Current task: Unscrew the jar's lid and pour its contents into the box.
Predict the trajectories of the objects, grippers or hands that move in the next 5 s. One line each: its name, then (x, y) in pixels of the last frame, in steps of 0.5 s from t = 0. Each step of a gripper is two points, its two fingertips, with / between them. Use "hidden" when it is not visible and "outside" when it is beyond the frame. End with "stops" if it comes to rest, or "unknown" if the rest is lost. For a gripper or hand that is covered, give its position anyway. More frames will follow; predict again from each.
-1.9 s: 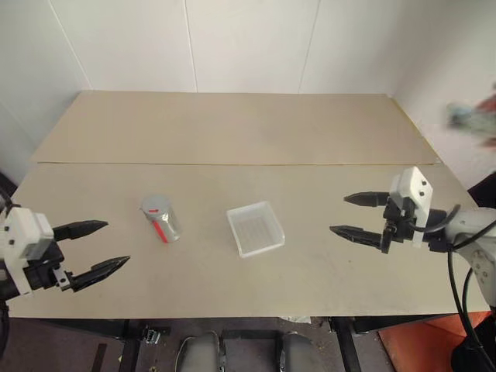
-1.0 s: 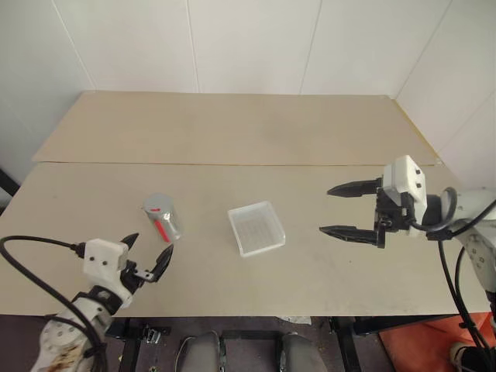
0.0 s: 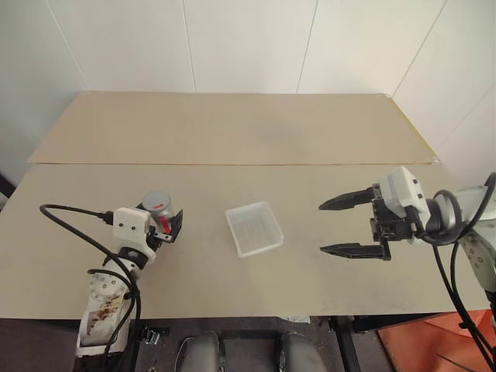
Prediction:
silver jar with red stripe: (164, 218) (164, 217) (164, 217) (164, 217) (165, 215) (177, 199) (196, 183) (222, 187) (229, 197) (223, 197) (214, 190)
grey lid with red mark: (157, 202) (158, 201) (158, 201) (158, 201) (160, 198) (171, 182) (190, 160) (219, 162) (226, 171) (219, 173) (210, 166)
left gripper: (145, 202)/(182, 209) (150, 202)/(189, 210) (144, 205)/(181, 205) (145, 202)/(183, 200) (149, 199)/(179, 196) (171, 181)/(191, 185) (206, 166)/(216, 178) (236, 172)/(240, 189) (242, 184)/(247, 204) (239, 185)/(242, 206) (230, 175)/(233, 194)
right gripper: (319, 208)/(320, 249) (319, 207)/(319, 248) (318, 200)/(319, 242) (318, 198)/(320, 240) (319, 197)/(320, 239) (294, 171)/(288, 211) (241, 138)/(225, 175) (209, 137)/(196, 168) (203, 154)/(208, 186) (192, 154)/(211, 197) (200, 135)/(193, 177)

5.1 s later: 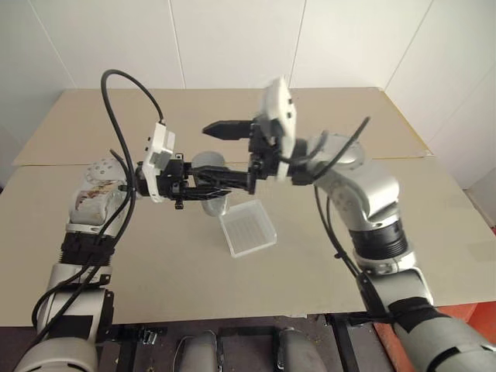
silver jar with red stripe: (212, 188) (206, 189) (200, 190) (206, 189) (216, 185) (206, 187) (214, 184) (214, 183) (210, 182) (206, 183) (212, 184)
grey lid with red mark: (208, 164) (201, 165) (194, 166) (201, 164) (211, 161) (202, 163) (210, 160) (210, 158) (206, 157) (202, 159) (208, 161)
left gripper: (228, 172)/(232, 191) (223, 172)/(225, 192) (218, 171)/(219, 193) (222, 171)/(224, 191) (230, 168)/(233, 187) (224, 169)/(226, 189) (232, 166)/(234, 187) (232, 165)/(234, 186) (228, 164)/(229, 185) (226, 165)/(226, 186) (230, 167)/(232, 188)
right gripper: (202, 131)/(188, 171) (222, 131)/(207, 166) (241, 132)/(226, 161) (227, 138)/(212, 170) (198, 140)/(183, 177) (241, 129)/(225, 158) (215, 130)/(200, 167) (204, 133)/(188, 170) (213, 137)/(198, 172) (243, 132)/(226, 163) (225, 137)/(211, 176)

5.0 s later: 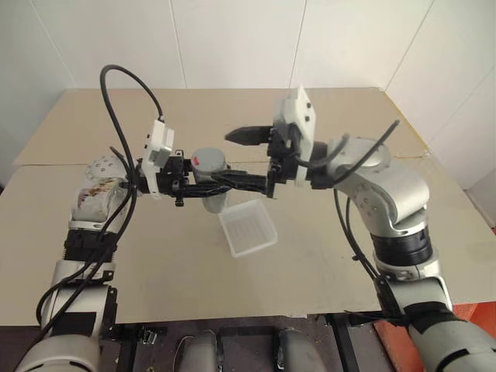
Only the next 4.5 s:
silver jar with red stripe: (212, 184) (214, 184) (213, 184) (212, 185) (199, 178) (219, 146) (254, 178) (254, 163) (194, 153) (191, 187)
grey lid with red mark: (208, 161) (211, 160) (209, 160) (239, 113) (332, 208) stops
left gripper: (230, 167)/(232, 188) (232, 167)/(233, 188) (231, 167)/(233, 188) (229, 170)/(230, 191) (215, 162)/(220, 181) (235, 149)/(240, 133) (270, 182)/(274, 188) (270, 170)/(275, 170) (191, 143)/(210, 151) (189, 172)/(211, 180)
right gripper: (225, 137)/(211, 176) (211, 140)/(195, 174) (204, 143)/(191, 168) (236, 102)/(219, 115) (326, 198)/(313, 205) (323, 185)/(308, 202) (307, 189)/(298, 211) (303, 187)/(295, 211) (300, 179)/(288, 210) (303, 177)/(291, 207)

